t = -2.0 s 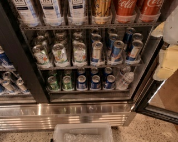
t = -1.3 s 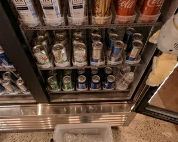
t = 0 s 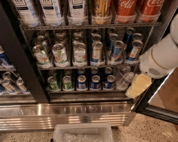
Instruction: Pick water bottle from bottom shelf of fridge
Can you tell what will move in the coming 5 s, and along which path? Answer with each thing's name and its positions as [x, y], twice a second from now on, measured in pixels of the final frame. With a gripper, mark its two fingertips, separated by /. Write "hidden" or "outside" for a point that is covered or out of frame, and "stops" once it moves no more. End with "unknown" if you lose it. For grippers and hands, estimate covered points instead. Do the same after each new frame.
robot gripper with yellow fingers: [127, 95]/[140, 58] [124, 96]/[138, 59] [122, 97]/[137, 61] [122, 97]/[137, 61] [123, 98]/[138, 62] [123, 99]/[138, 63] [122, 100]/[137, 66] [123, 113]/[137, 77] [124, 123]/[136, 87] [121, 124]/[134, 88] [121, 125]/[133, 89]

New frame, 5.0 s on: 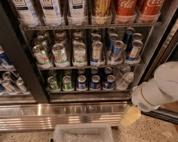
robot gripper with yellow fingers: [121, 125]/[133, 89] [116, 121]/[132, 88] [115, 117]/[131, 86] [113, 118]/[131, 88] [112, 119]/[130, 90] [111, 117]/[130, 89] [110, 115]/[129, 88] [109, 113]/[129, 87] [109, 112]/[129, 87] [109, 106]/[128, 84] [110, 88]/[124, 75]

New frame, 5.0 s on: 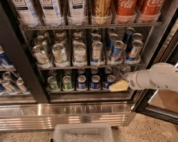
robot gripper with yellow fingers: [110, 88]/[124, 75] [109, 90]/[124, 77] [110, 95]/[125, 83] [107, 92]/[124, 81] [110, 90]/[122, 80] [111, 87]/[122, 79] [110, 87]/[122, 80] [110, 87]/[122, 81] [111, 85]/[121, 79] [110, 83]/[120, 78] [109, 80]/[119, 76]

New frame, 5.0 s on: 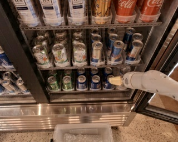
robot gripper with yellow fingers: [109, 80]/[119, 76] [110, 84]/[122, 78] [107, 84]/[123, 77] [107, 84]/[123, 76] [108, 84]/[123, 76] [109, 84]/[124, 76] [111, 86]/[125, 76] [110, 86]/[126, 76] [109, 86]/[126, 76] [108, 88]/[127, 77] [110, 93]/[128, 82]

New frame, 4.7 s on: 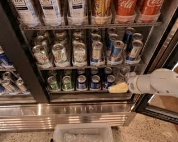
robot gripper with yellow fingers: [109, 89]/[128, 78] [110, 96]/[129, 84] [109, 98]/[129, 87] [108, 99]/[128, 89] [108, 98]/[128, 90] [110, 97]/[126, 91] [112, 97]/[125, 91] [110, 96]/[126, 90] stops

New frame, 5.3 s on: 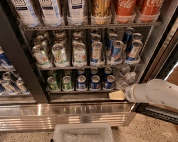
robot gripper with yellow fingers: [109, 96]/[126, 89] [107, 96]/[128, 88] [107, 95]/[128, 87] [106, 92]/[127, 86] [106, 90]/[127, 84] [110, 87]/[125, 83] [110, 86]/[124, 83] [111, 86]/[125, 82] [113, 86]/[127, 82] [115, 86]/[130, 82] [117, 86]/[132, 82]

